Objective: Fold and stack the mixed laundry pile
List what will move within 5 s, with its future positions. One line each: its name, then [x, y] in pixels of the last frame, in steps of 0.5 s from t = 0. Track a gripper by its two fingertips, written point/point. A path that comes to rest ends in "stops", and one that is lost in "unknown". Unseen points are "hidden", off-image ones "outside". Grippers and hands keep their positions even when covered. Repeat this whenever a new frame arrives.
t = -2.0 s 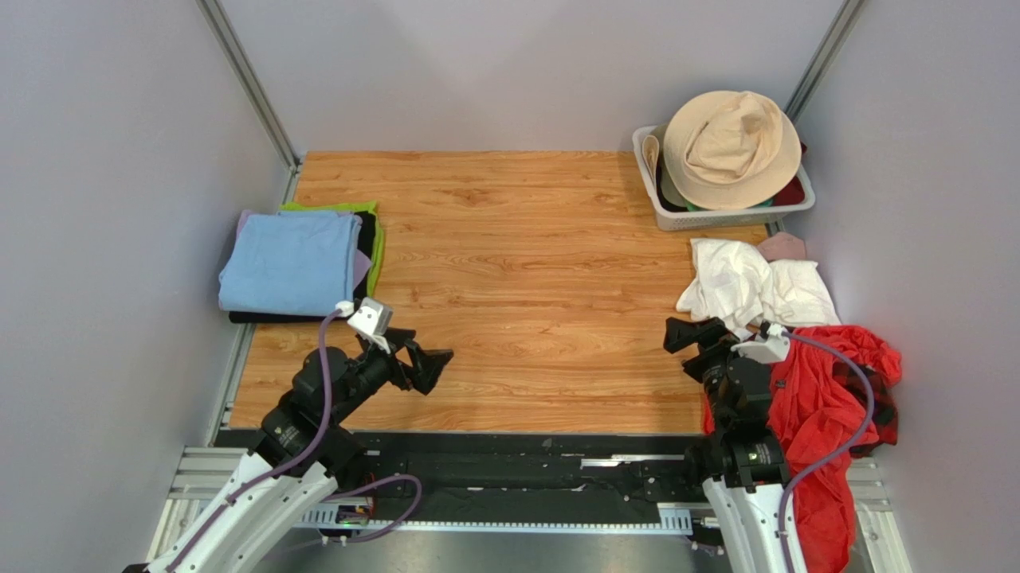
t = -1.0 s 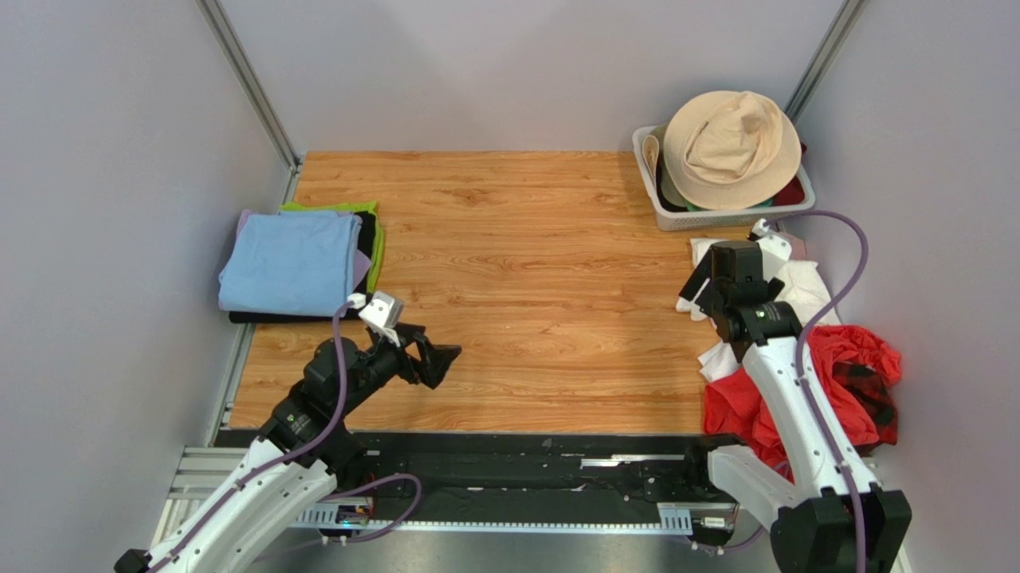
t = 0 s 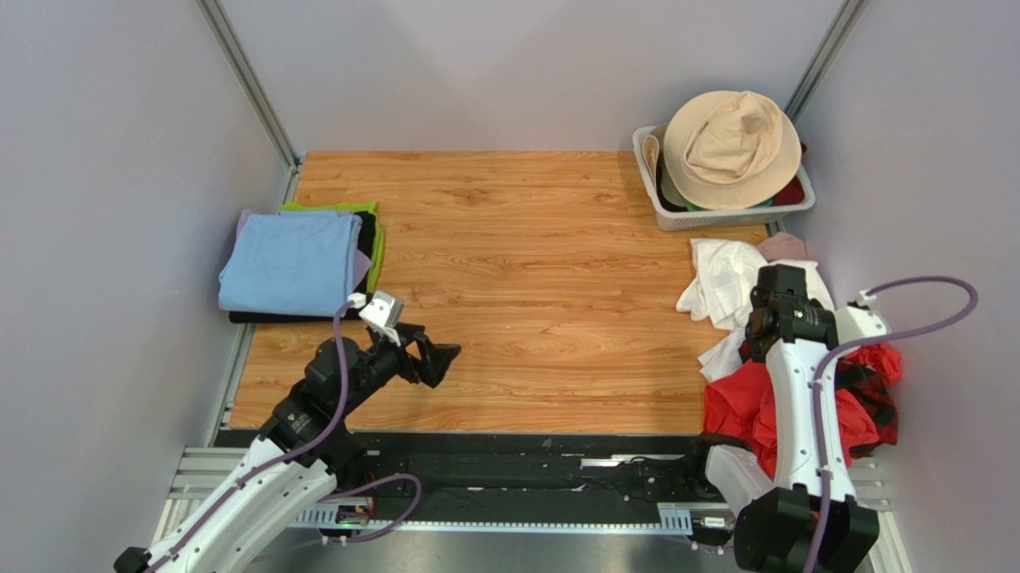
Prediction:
red t-shirt: [806, 417] [803, 414] [743, 357] [601, 307] [597, 327] [604, 339] [606, 337] [581, 291] [505, 177] [522, 204] [544, 243]
robot's left gripper: [427, 328]/[460, 345] [427, 329]/[460, 346] [428, 329]/[461, 346] [427, 327]/[459, 344] [454, 338]/[480, 355] [513, 302]/[536, 311] [538, 328]/[555, 331] [517, 271]/[517, 271] [402, 116]/[402, 116] [399, 143]/[399, 143] [422, 159]/[422, 159]
robot's right gripper: [792, 352]/[817, 396] [800, 346]/[800, 346] [631, 147]/[631, 147] [628, 68]/[628, 68] [643, 202]/[643, 202] [662, 190]/[662, 190] [669, 185]/[669, 185] [699, 178]/[699, 178] [775, 66]/[775, 66] [783, 55]/[783, 55] [776, 57]/[776, 57]

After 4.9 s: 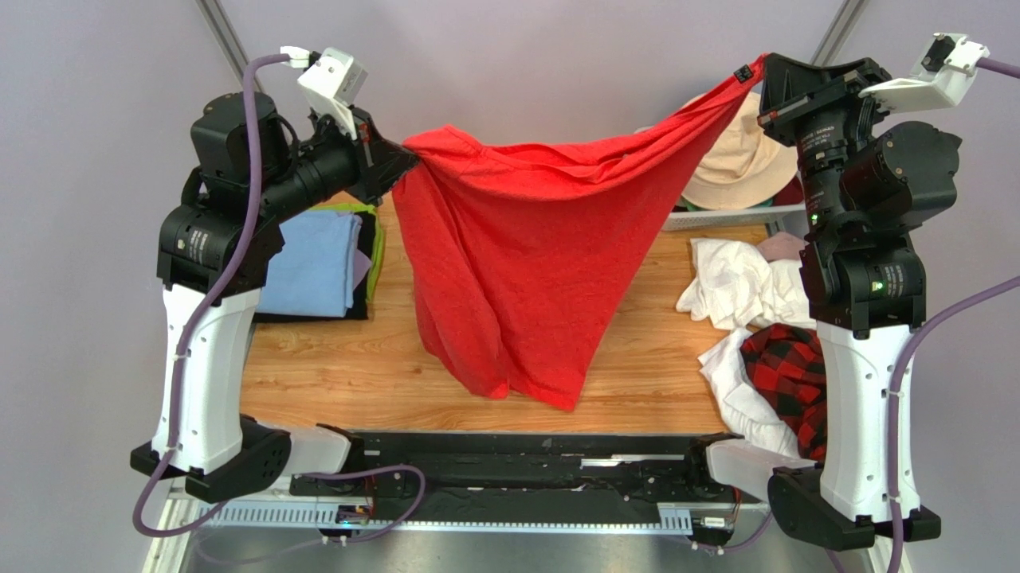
red t-shirt: [532, 239] [581, 256] [629, 274] [647, 285] [648, 286] [649, 286] [651, 285] [653, 284] [652, 285] [647, 287] [591, 249]
robot's left gripper: [418, 155]/[418, 155] [423, 155]/[425, 156] [443, 179]/[451, 185] [527, 274]/[541, 280] [544, 335]/[562, 343] [628, 297]/[645, 308] [647, 313]/[661, 322] [613, 318]/[632, 324] [637, 301]/[656, 306] [621, 313]/[621, 313] [511, 192]/[511, 192]
robot's right gripper: [776, 57]/[776, 57] [775, 57]/[775, 57] [758, 75]/[758, 75] [748, 130]/[748, 130] [765, 148]/[765, 148] [767, 153]/[767, 153] [775, 146]/[775, 146] [774, 146]/[774, 146] [772, 146]/[772, 146] [774, 154]/[774, 154] [755, 184]/[755, 184]

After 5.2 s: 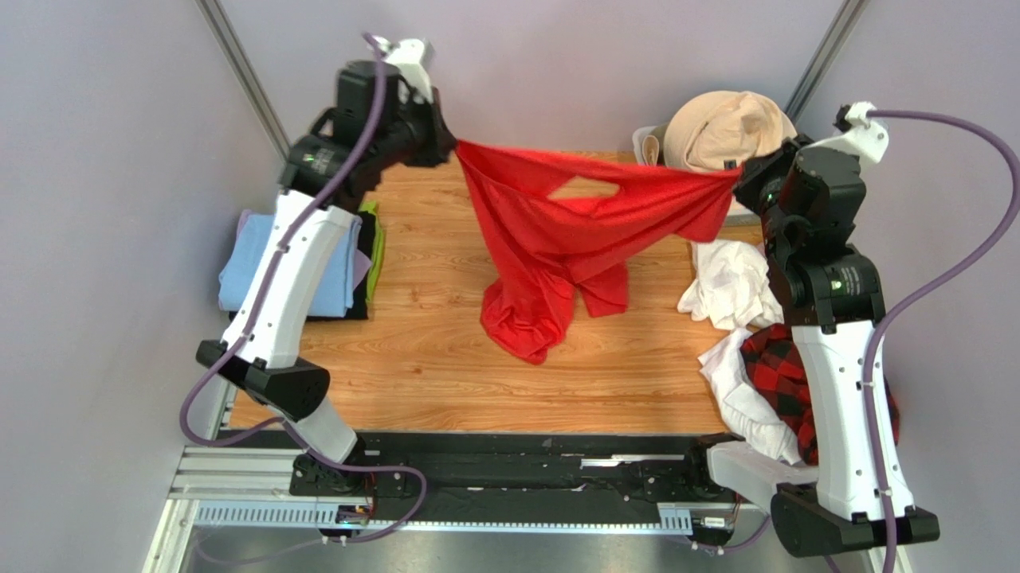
red t-shirt: [566, 231] [515, 179] [501, 253] [515, 313] [551, 359] [568, 312] [566, 322] stops
robot's left gripper: [458, 142]/[458, 142] [296, 101]/[296, 101] [222, 145]/[222, 145] [310, 92]/[310, 92] [506, 185]/[506, 185] [524, 149]/[524, 149] [547, 177]/[547, 177] [554, 159]/[554, 159] [554, 162]/[554, 162] [553, 162]/[553, 162] [528, 168]/[555, 168]
robot's right gripper: [753, 162]/[753, 162] [810, 61]/[810, 61] [813, 97]/[813, 97] [872, 113]/[872, 113] [706, 186]/[706, 186] [727, 184]/[727, 184] [695, 195]/[719, 208] [567, 214]/[583, 211] [566, 203]/[581, 197] [561, 208]/[572, 203] [561, 197]/[562, 197]

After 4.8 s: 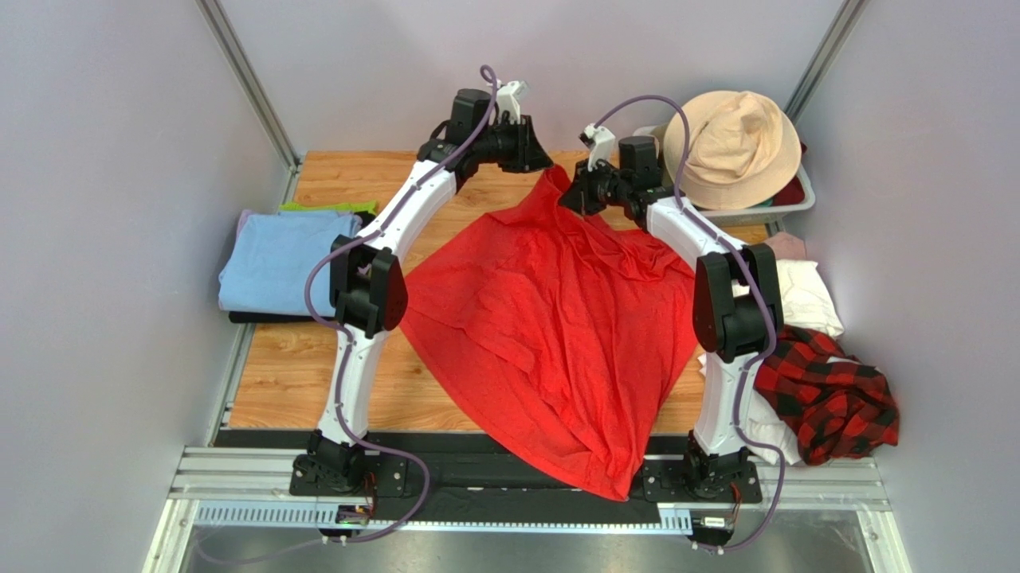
robot's left gripper: [550, 163]/[554, 164] [474, 207]/[504, 202] [444, 330]/[470, 318] [446, 334]/[466, 316] [451, 331]/[469, 314] [450, 322]/[464, 307] [450, 324]/[463, 311] [447, 326]/[464, 309] [447, 325]/[462, 312] [459, 316]/[459, 316] [450, 317]/[450, 317]
robot's right gripper: [560, 202]/[560, 202] [585, 166]/[585, 166] [583, 169]/[583, 169] stops

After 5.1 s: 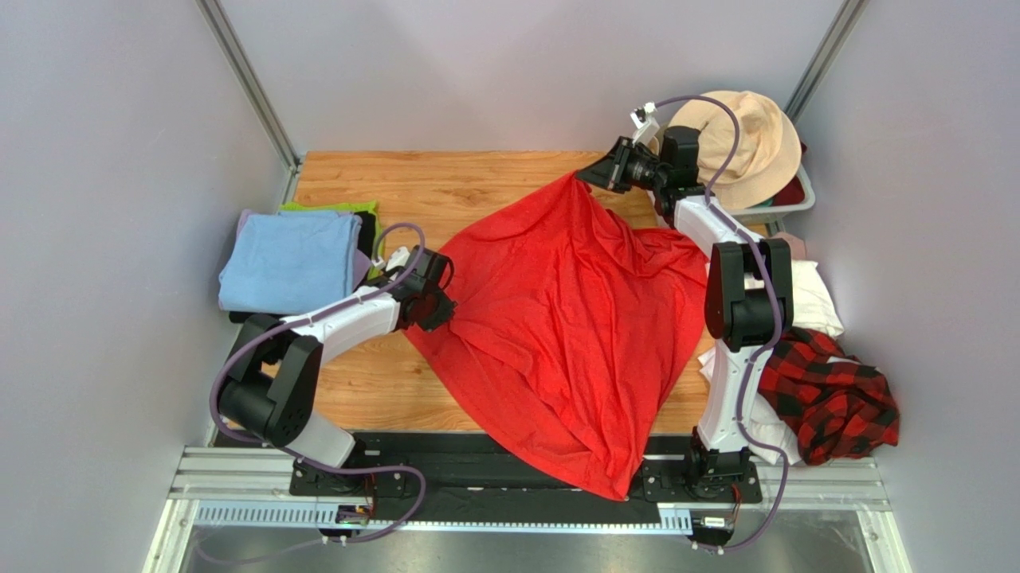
red t-shirt: [564, 320] [562, 318] [551, 275] [504, 168] [525, 305] [552, 310] [519, 133] [513, 151] [534, 327] [537, 358] [534, 322]
robot's left gripper: [449, 315]/[449, 315] [442, 310]/[442, 310] [403, 205]/[403, 205] [283, 71]/[283, 71] outside [322, 89]/[322, 89] outside [227, 92]/[227, 92] [126, 156]/[126, 156] [350, 179]/[350, 179] [393, 170]/[393, 170]
robot's right gripper: [577, 174]/[577, 174] [578, 174]/[578, 174] [643, 98]/[643, 98] [745, 14]/[745, 14] [813, 197]/[813, 197] [745, 68]/[746, 68] outside [773, 62]/[773, 62] [797, 165]/[797, 164] [706, 172]/[706, 172] [657, 173]/[657, 173]

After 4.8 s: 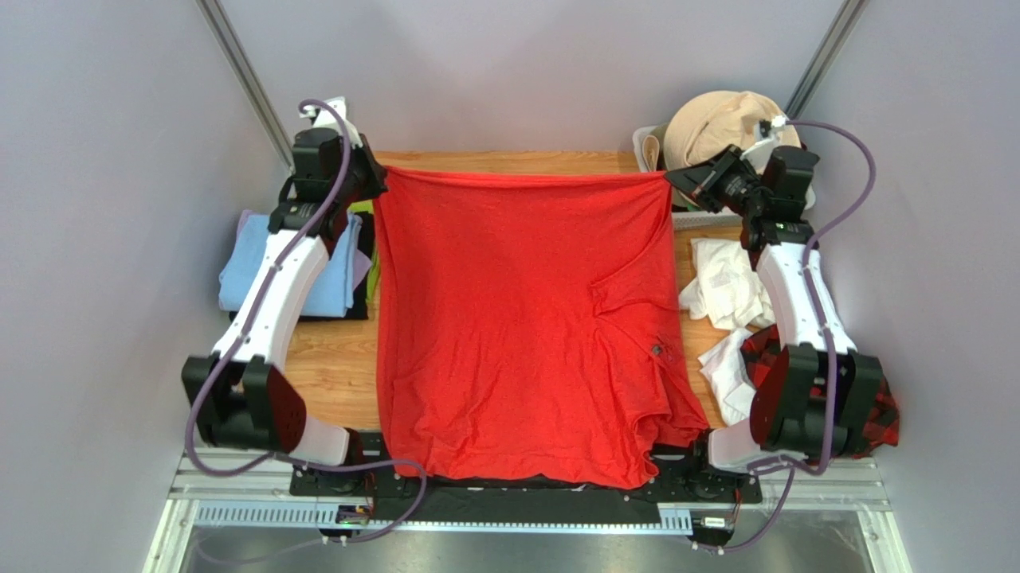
red t-shirt: [534, 328] [533, 310] [532, 301] stops
robot's left gripper: [383, 170]/[383, 170] [405, 156]/[405, 156] [395, 157]/[423, 148] [386, 160]/[418, 147] [369, 267]/[403, 249] [386, 342]/[416, 325] [370, 344]/[401, 323] stops
robot's right gripper: [668, 174]/[668, 174] [639, 145]/[639, 145] [626, 126]/[638, 136] [637, 140]/[649, 148] [653, 253]/[665, 260] [602, 286]/[618, 287] [584, 263]/[599, 261] [589, 270]/[599, 268] [598, 265]/[599, 265] [674, 240]/[674, 240] [706, 247]/[706, 247]

